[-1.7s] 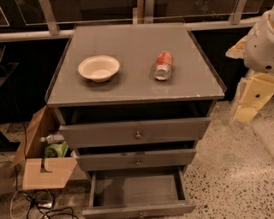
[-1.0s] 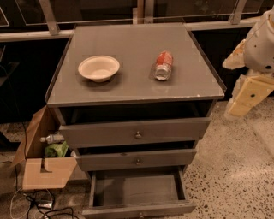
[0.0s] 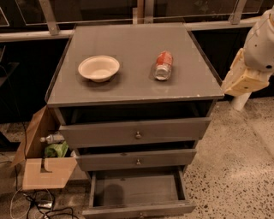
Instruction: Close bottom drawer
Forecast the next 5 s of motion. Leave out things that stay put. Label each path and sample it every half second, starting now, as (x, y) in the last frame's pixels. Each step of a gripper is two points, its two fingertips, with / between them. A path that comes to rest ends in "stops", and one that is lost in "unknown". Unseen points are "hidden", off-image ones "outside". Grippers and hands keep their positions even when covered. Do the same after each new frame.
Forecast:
robot gripper with yellow fingers: (222, 86)/(224, 92) (223, 109)/(224, 115) (214, 142)/(216, 147) (206, 168)/(207, 172) (206, 170)/(208, 175) (196, 188)/(198, 192) (186, 197)/(187, 201) (180, 201)/(181, 204) (180, 204)/(182, 208) (184, 212)/(185, 215) (185, 215)/(187, 217)

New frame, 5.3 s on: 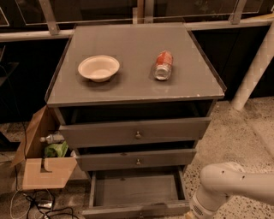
robot gripper with yellow fingers: (185, 216)/(187, 217) (184, 216)/(186, 217) (181, 217)/(183, 217) (177, 217)/(179, 217) (173, 217)/(175, 217) (170, 217)/(172, 217) (167, 217)/(169, 217) (167, 217)/(169, 217) (170, 217)/(172, 217) stops

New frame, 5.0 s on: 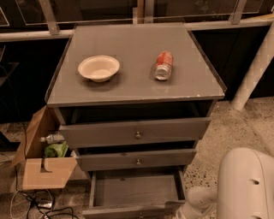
gray wooden drawer: (139, 194) (139, 194) (139, 194) (139, 192) (138, 191) (138, 190) (138, 187) (137, 185) stops
robot gripper with yellow fingers: (172, 217)/(173, 217) (167, 216)/(168, 217) (161, 213)/(163, 216) (161, 210)/(163, 214) (161, 207)/(162, 211) (159, 206)/(160, 209) (157, 201)/(159, 205) (157, 193)/(158, 197) (160, 194)/(162, 197) (164, 195)/(166, 199) (168, 199)/(170, 203)

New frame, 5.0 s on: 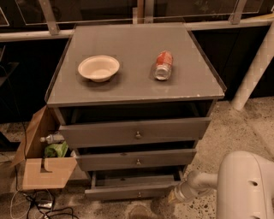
gray wooden drawer: (137, 183) (137, 183) (137, 183) (137, 182) (137, 181) (137, 178) (137, 178) (137, 178) stops
robot gripper with yellow fingers: (168, 199)/(170, 203) (162, 194)/(164, 198) (161, 190)/(162, 194) (160, 188)/(162, 192) (161, 186)/(162, 189) (160, 181)/(162, 184) (162, 182)/(163, 186) (162, 182)/(163, 186) (159, 180)/(161, 184) (159, 178)/(161, 182) (159, 176)/(161, 180)

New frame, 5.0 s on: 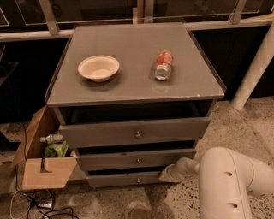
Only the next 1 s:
robot gripper with yellow fingers: (159, 176)/(161, 180) (167, 182)/(169, 186) (175, 188)/(177, 192)

